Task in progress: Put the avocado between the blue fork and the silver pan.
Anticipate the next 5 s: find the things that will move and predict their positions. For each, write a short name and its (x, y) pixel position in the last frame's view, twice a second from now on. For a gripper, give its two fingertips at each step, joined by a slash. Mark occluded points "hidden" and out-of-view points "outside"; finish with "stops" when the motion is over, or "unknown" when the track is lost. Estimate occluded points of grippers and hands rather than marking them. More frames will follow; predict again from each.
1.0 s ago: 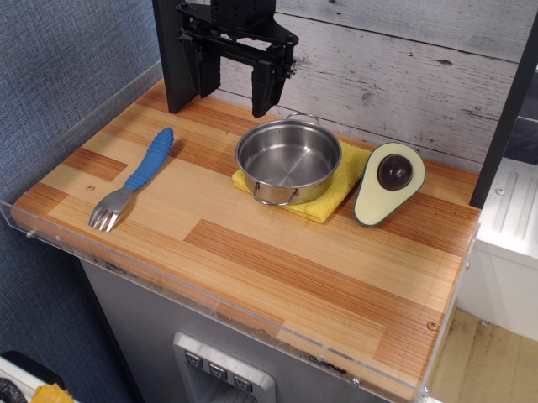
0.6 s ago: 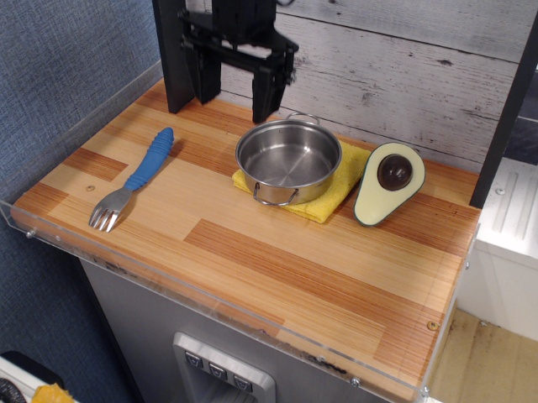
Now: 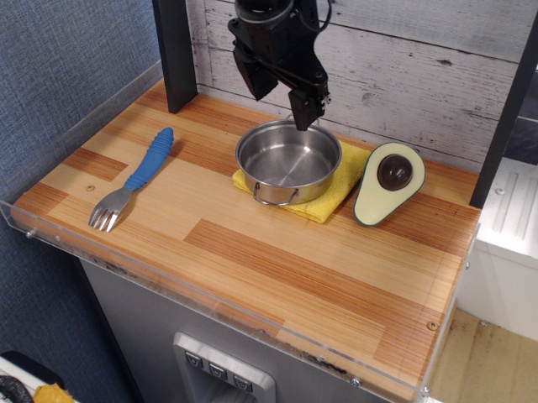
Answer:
toy avocado half: (389, 182) (389, 182) (389, 182) (391, 184) (392, 191) (398, 193) (405, 189) (434, 165) (450, 137) (372, 105) (247, 65)
black robot gripper: (261, 97)/(303, 128) (302, 109)/(351, 139) (362, 126)/(414, 156) (372, 167)/(421, 197) (373, 188)/(419, 219) (377, 195)/(416, 221) (386, 195)/(417, 217) (412, 167)/(435, 185) (423, 139)/(444, 155) (342, 106)/(364, 125) (212, 71)/(230, 91)

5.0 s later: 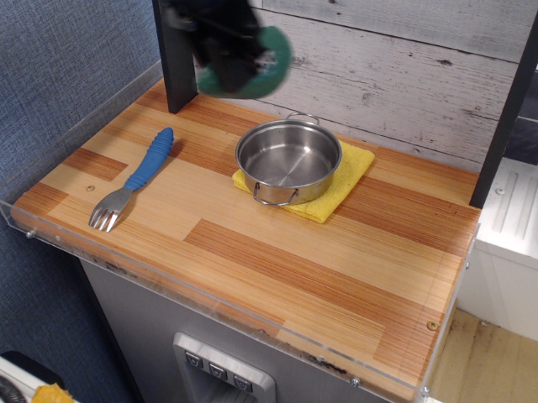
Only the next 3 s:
toy avocado half: (247, 65) (213, 88) (178, 110) (177, 136) (178, 157) (188, 165) (206, 189)
black robot gripper: (212, 71)/(230, 91) (180, 87)/(200, 104) (149, 102)/(169, 117) (150, 128)/(170, 142) (153, 152)/(173, 165) (160, 166)/(182, 177) (151, 178)/(194, 190)

